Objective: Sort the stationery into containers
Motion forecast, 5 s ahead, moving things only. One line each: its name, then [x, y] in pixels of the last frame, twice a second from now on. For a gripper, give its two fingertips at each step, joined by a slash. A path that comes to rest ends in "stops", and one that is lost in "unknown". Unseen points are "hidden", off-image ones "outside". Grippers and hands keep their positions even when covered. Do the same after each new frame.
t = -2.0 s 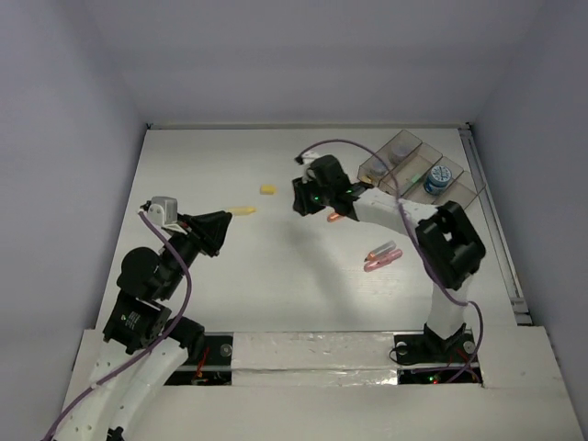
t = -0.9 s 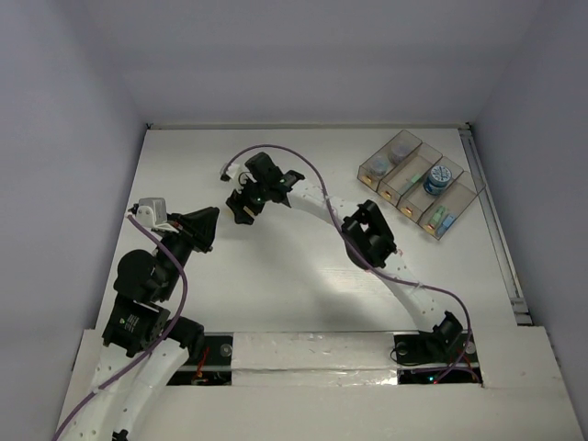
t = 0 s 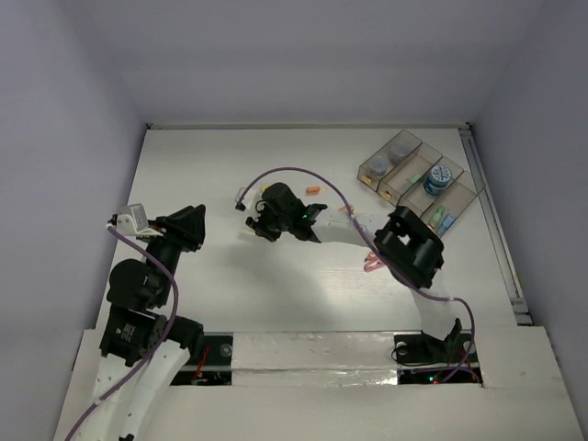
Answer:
yellow highlighter body: [254, 233] [269, 226] [270, 228] [271, 229] [270, 229] [267, 224] [265, 219] stops
robot's left gripper: [193, 205]/[201, 204] [230, 207]/[248, 204] [252, 211]/[264, 207] [257, 213]/[264, 211] [260, 214]/[263, 213] [255, 209]/[257, 209] [249, 204]/[252, 204] stops
robot's right gripper: [256, 233]/[258, 227] [268, 222]/[271, 215] [268, 229]/[271, 222] [266, 233]/[269, 225] [266, 231]/[269, 224] [259, 229]/[271, 207] [270, 237]/[288, 210] [281, 240]/[284, 218] [273, 230]/[271, 218] [266, 225]/[265, 221] [264, 226]/[263, 223]

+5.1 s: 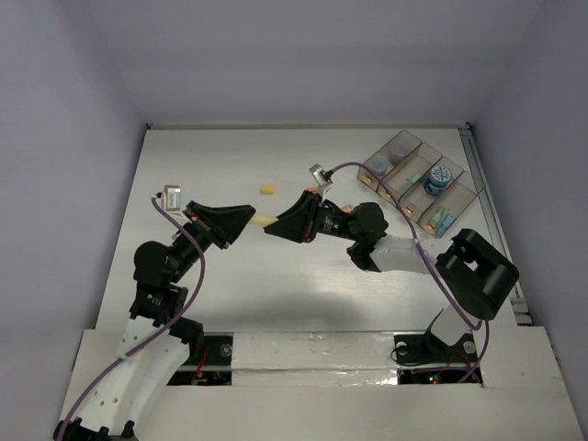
yellow highlighter body: [266, 220] [268, 223] [268, 226] [279, 254] [290, 274] [283, 275] [277, 277] [276, 273] [261, 240] [236, 213] [224, 205]
robot's left gripper: [252, 206]/[254, 207] [252, 209]/[254, 210] [251, 212]/[259, 216] [252, 222]/[265, 230] [266, 264]/[273, 274] [270, 278]/[274, 287] [274, 286]/[275, 289] [274, 286]/[275, 288] [261, 252]/[264, 254] [234, 223]/[238, 224] [226, 218]/[230, 219]
robot's right gripper: [264, 226]/[264, 223] [266, 229]/[265, 226] [262, 233]/[261, 230] [283, 256]/[282, 253] [300, 277]/[299, 274] [290, 278]/[289, 275] [282, 279]/[281, 277] [280, 279]/[279, 276] [281, 266]/[282, 245] [270, 224]/[271, 223] [256, 196]/[266, 183]

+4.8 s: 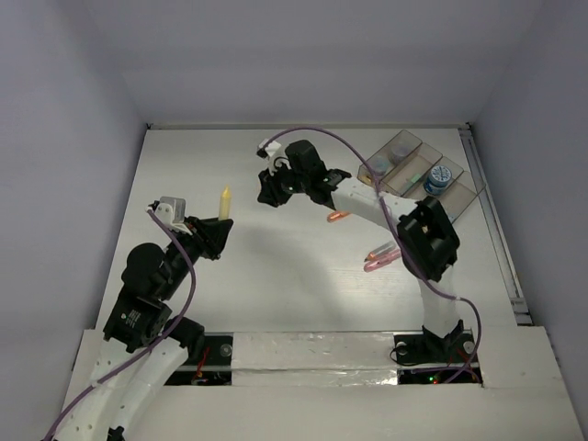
yellow highlighter body: [224, 205] [224, 205] [224, 205] [224, 205] [227, 204] [245, 207] [288, 220] [294, 217] [299, 217] stops
yellow highlighter cap: hidden [267, 189] [267, 189] hidden [269, 190] [288, 182] [310, 184] [311, 187] stops
robot's left gripper: [227, 218]/[231, 219] [226, 218]/[230, 219] [227, 218]/[231, 219] [227, 218]/[230, 219] [227, 218]/[231, 219] [248, 219]/[252, 220] [288, 232]/[291, 233] [293, 226]/[296, 227] [297, 228]/[301, 229] stops
robot's right gripper: [258, 201]/[262, 195] [262, 197]/[273, 178] [269, 192]/[279, 175] [263, 195]/[271, 181] [264, 191]/[267, 186] [283, 184]/[289, 180] [307, 184]/[313, 184] [310, 188]/[314, 189] stops

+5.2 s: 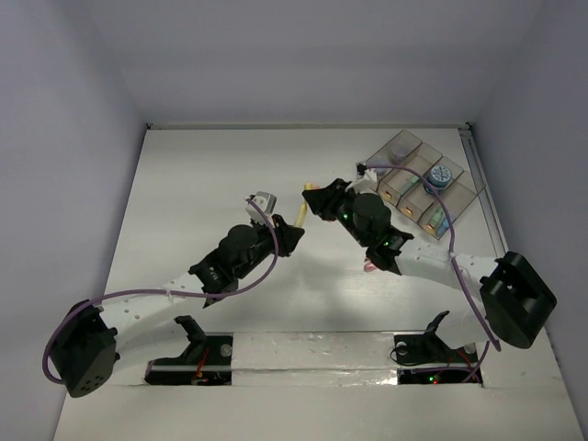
yellow highlighter cap: [308, 190] [303, 192] [304, 189] [305, 189] [301, 191] [300, 193] [303, 194] [306, 198] [303, 199] [296, 198] [296, 199]
robot's right gripper: [305, 190]/[311, 191] [300, 193]/[306, 194] [299, 191]/[305, 192] [299, 192]/[305, 193] [295, 195]/[301, 196] [295, 198]/[301, 200] [296, 200]/[301, 202] [299, 203]/[305, 204] [296, 208]/[309, 209] [302, 200]/[325, 203] [286, 198]/[308, 198]

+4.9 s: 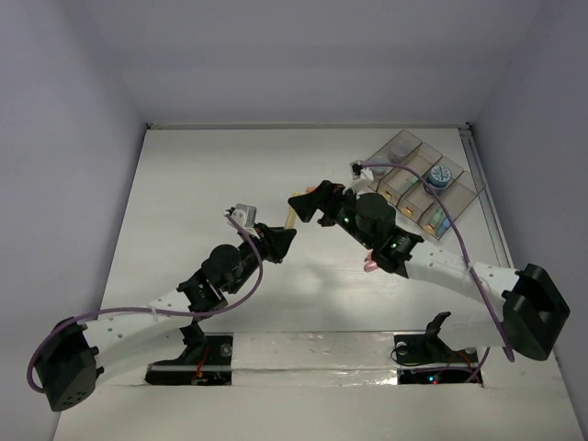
yellow highlighter body: [291, 216] [294, 216] [296, 219] [295, 220] [295, 218] [297, 214] [297, 213] [296, 216] [300, 213] [308, 217] [372, 178]
robot's left gripper: [290, 227]/[293, 228] [293, 228]/[296, 229] [293, 230]/[297, 231] [293, 232]/[296, 233] [293, 232]/[296, 233] [295, 224]/[299, 225] [295, 223]/[299, 225] [296, 227]/[299, 228] [299, 223]/[302, 225] [287, 209]/[298, 213] [279, 215]/[297, 223]
robot's right gripper: [290, 197]/[313, 198] [283, 202]/[300, 202] [287, 197]/[301, 197] [289, 197]/[298, 197] [288, 196]/[294, 196] [291, 191]/[296, 191] [294, 192]/[300, 192] [287, 197]/[292, 198] [292, 193]/[297, 194] [303, 185]/[309, 186] [375, 152]/[381, 156]

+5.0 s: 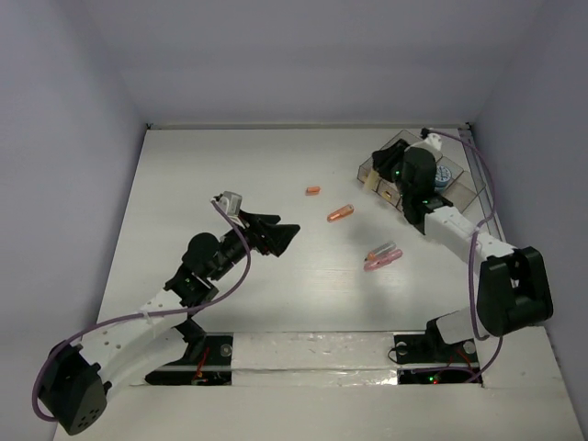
yellow highlighter body: [372, 178] [410, 172] [406, 176] [404, 179] hidden [403, 180] stops
robot's left gripper: [279, 215]/[297, 223] [281, 226]/[300, 235] [283, 229]/[302, 238] [284, 230]/[303, 238] [290, 233]/[298, 237] [290, 230]/[291, 230] stops
robot's right gripper: [375, 152]/[381, 156] [422, 151]/[428, 155] [417, 155]/[422, 160] [412, 151]/[426, 164] [394, 158]/[394, 158] [335, 203]/[354, 205] [323, 216]/[347, 217] [325, 219]/[343, 216] [330, 224]/[353, 220] [334, 213]/[339, 213] [339, 220]/[362, 220]

